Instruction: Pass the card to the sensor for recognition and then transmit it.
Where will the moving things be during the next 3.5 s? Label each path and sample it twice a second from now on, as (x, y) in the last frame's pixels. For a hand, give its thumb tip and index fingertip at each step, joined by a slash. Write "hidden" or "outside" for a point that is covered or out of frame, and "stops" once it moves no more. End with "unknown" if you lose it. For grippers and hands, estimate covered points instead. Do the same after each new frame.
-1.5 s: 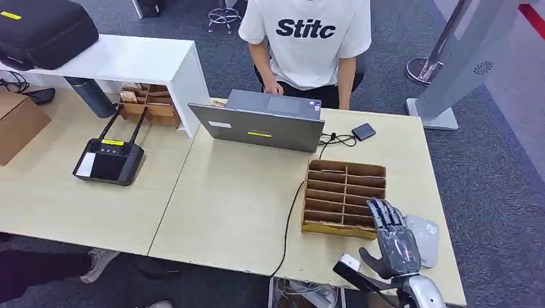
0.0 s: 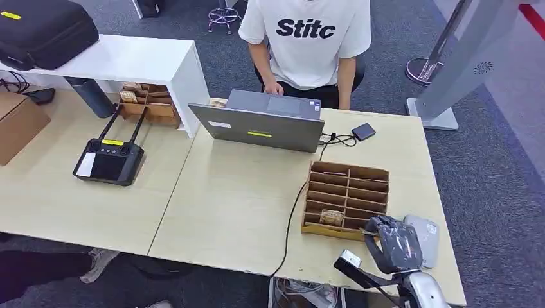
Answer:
cardboard divider box: (346, 201) (346, 189) stops
printed tan card: (373, 231) (383, 187) (402, 154) (353, 101) (344, 102) (337, 104) (312, 99) (216, 100)
printed tan card: (331, 219) (339, 207) stops
robot hand: (368, 237)/(367, 226) (381, 202)/(381, 187) (395, 168)/(399, 157) (351, 110)/(350, 99) (340, 107)/(341, 98) (334, 115)/(335, 98) (337, 125)/(355, 72) (372, 127)/(439, 54)
human hand on the left: (281, 91)/(276, 94) (281, 91)/(276, 94) (300, 50)/(303, 58) (336, 65)/(332, 103) (336, 94)/(334, 102) (330, 96)/(326, 103) (310, 95)/(306, 101) (224, 100)/(217, 100)

